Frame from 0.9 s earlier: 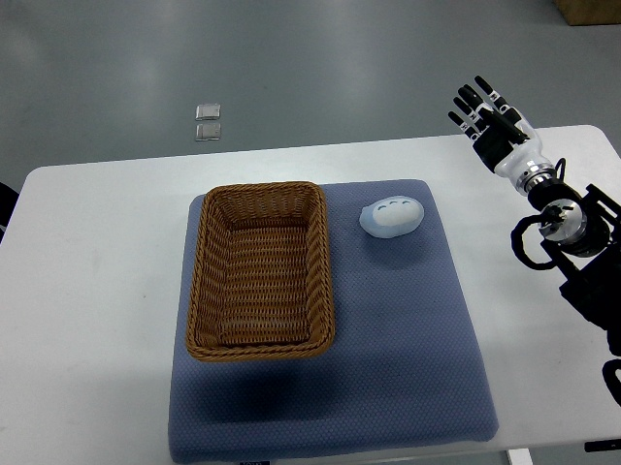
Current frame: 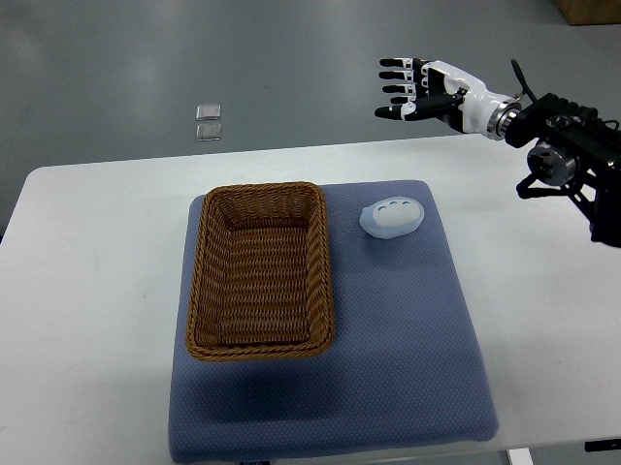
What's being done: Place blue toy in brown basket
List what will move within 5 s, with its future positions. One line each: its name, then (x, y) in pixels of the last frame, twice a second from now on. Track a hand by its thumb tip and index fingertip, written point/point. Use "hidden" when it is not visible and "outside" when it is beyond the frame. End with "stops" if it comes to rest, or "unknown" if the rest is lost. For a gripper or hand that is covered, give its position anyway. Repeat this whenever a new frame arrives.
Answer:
light blue plush toy: (392, 217) (392, 217) (392, 217) (392, 218) (391, 214) (380, 182) (291, 203) (247, 221) (266, 235) (269, 249) (250, 267)
five-fingered robot hand: (376, 112)/(381, 62) (385, 161)/(372, 114) (393, 210)/(362, 166) (396, 235)/(360, 194) (397, 232)/(372, 197) (384, 197)/(365, 162) (298, 218)/(271, 182) (254, 237)/(225, 201) (270, 252)/(243, 217) (272, 266)/(243, 230) (258, 259)/(225, 222)

